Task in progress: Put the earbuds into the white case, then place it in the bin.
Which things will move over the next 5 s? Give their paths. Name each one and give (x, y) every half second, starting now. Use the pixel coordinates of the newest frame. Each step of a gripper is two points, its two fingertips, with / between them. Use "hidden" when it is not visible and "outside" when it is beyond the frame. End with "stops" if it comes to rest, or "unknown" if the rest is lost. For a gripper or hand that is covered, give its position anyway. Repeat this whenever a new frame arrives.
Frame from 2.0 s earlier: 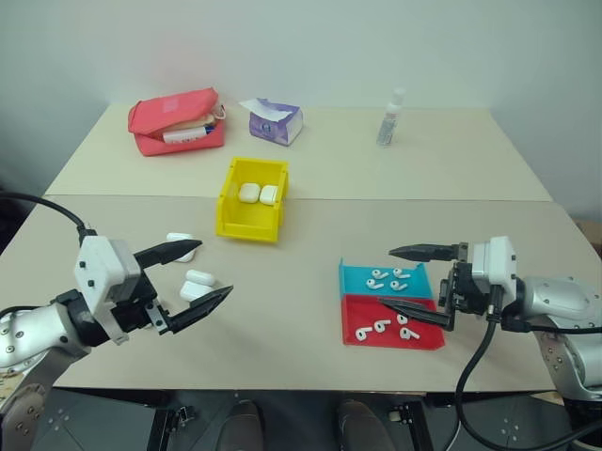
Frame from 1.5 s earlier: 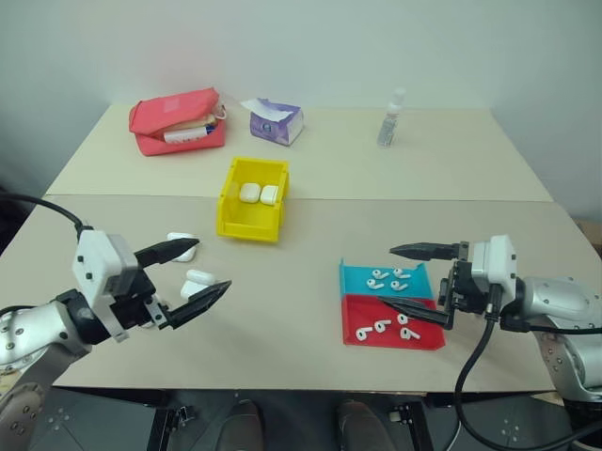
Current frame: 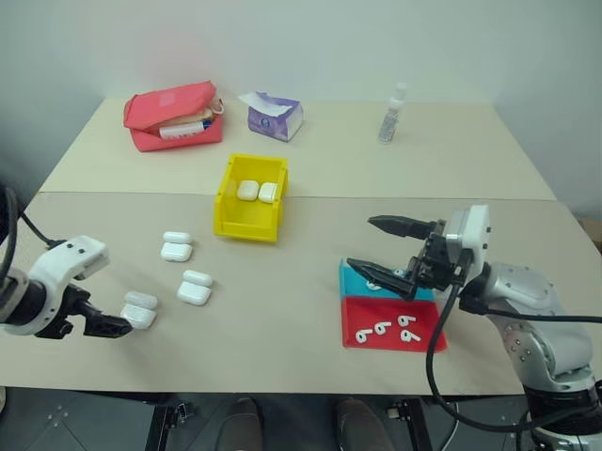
white earbud charging case: (139, 311) (139, 311) (139, 311) (139, 308) (136, 293) (133, 279) (144, 214) (249, 163) (303, 187) (306, 212) (308, 222)
left gripper: (122, 318)/(133, 328) (137, 307)/(153, 322) (135, 306)/(159, 324) (128, 307)/(153, 327) (125, 294)/(152, 310) (123, 280)/(150, 294) (135, 222)/(166, 231) (245, 165)/(273, 182) (298, 185)/(325, 219) (303, 204)/(327, 247) (305, 217)/(329, 258)
right gripper: (368, 220)/(346, 260) (376, 218)/(355, 257) (379, 217)/(358, 256) (381, 218)/(359, 256) (382, 217)/(360, 255) (383, 216)/(361, 254) (386, 209)/(364, 248) (385, 200)/(361, 241) (391, 223)/(373, 263) (401, 278)/(401, 311) (409, 302)/(408, 329)

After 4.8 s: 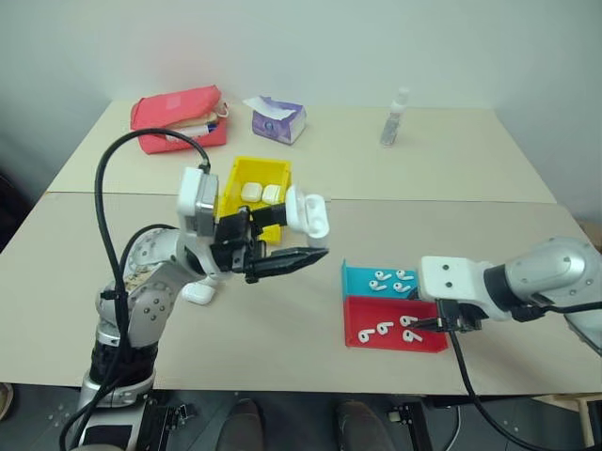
white earbud charging case: (309, 215) (308, 231) (304, 238) (304, 235) (306, 234) (306, 237) (304, 239) (308, 235) (316, 224) (325, 214) (323, 218)
white earbud: (410, 335) (410, 335) (410, 335) (410, 335) (410, 335) (410, 335) (410, 335) (401, 310) (374, 248) (347, 187) (337, 175)
left gripper: (305, 211)/(329, 251) (305, 225)/(328, 269) (301, 232)/(324, 273) (301, 230)/(325, 271) (303, 229)/(327, 270) (303, 232)/(326, 273) (302, 234)/(325, 276) (305, 230)/(328, 271) (314, 219)/(335, 261) (322, 208)/(343, 250) (321, 213)/(339, 254)
right gripper: (406, 299)/(406, 326) (413, 306)/(411, 335) (412, 310)/(409, 337) (411, 319)/(408, 345) (410, 326)/(407, 349) (409, 329)/(406, 346) (408, 331)/(406, 342) (399, 305)/(395, 314) (373, 241)/(367, 252) (347, 177)/(339, 189) (337, 163)/(329, 176)

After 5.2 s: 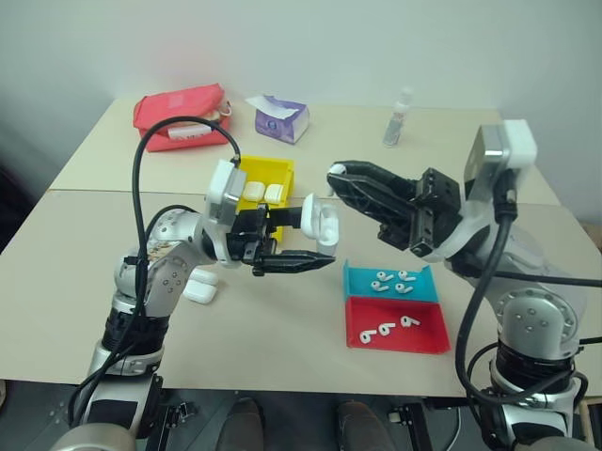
white earbud charging case: (321, 223) (320, 221) (319, 219) (320, 210) (316, 208) (309, 208) (309, 212) (309, 212) (308, 210) (316, 201) (327, 202)
white earbud: (335, 176) (326, 199) (326, 206) (325, 199) (322, 197) (314, 196) (314, 201) (313, 200) (313, 199) (322, 190) (333, 192)
white earbud: (382, 275) (382, 275) (382, 275) (382, 275) (382, 275) (382, 275) (382, 275) (382, 275) (381, 258) (376, 191) (364, 181)
left gripper: (319, 217)/(336, 258) (318, 215)/(335, 255) (318, 214)/(335, 253) (317, 207)/(335, 243) (313, 204)/(332, 242) (307, 202)/(326, 241) (306, 207)/(327, 245) (306, 207)/(327, 244) (305, 205)/(327, 242) (313, 195)/(334, 233) (325, 200)/(343, 236)
right gripper: (335, 163)/(326, 176) (327, 187)/(318, 202) (333, 189)/(322, 218) (343, 186)/(326, 237) (374, 235)/(374, 262) (379, 258)/(387, 280) (376, 265)/(384, 281) (377, 269)/(382, 278) (378, 252)/(379, 261) (379, 182)/(370, 194) (369, 169)/(357, 183)

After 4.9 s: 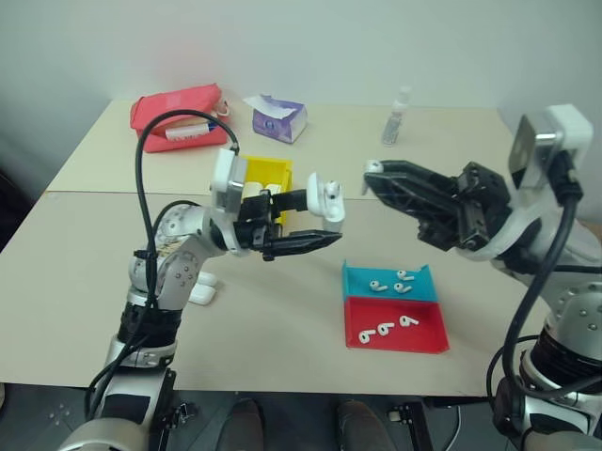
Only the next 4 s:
white earbud charging case: (326, 201) (330, 208) (330, 207) (333, 210) (347, 237) (332, 212) (300, 211) (269, 209) (256, 209)
white earbud: (332, 191) (338, 197) (336, 196) (340, 200) (353, 231) hidden hidden hidden hidden
white earbud: (371, 174) (339, 208) (339, 215) (342, 217) (356, 244) hidden hidden hidden hidden
left gripper: (324, 198)/(342, 235) (328, 205)/(348, 241) (328, 205)/(346, 241) (330, 207)/(347, 242) (343, 225)/(357, 262) (326, 203)/(342, 236) (288, 190)/(311, 206) (250, 176)/(280, 176) (224, 175)/(262, 170)
right gripper: (375, 162)/(364, 176) (342, 197)/(331, 213) (340, 199)/(328, 238) (354, 209)/(350, 242) (325, 215)/(327, 221) (336, 228)/(337, 233) stops

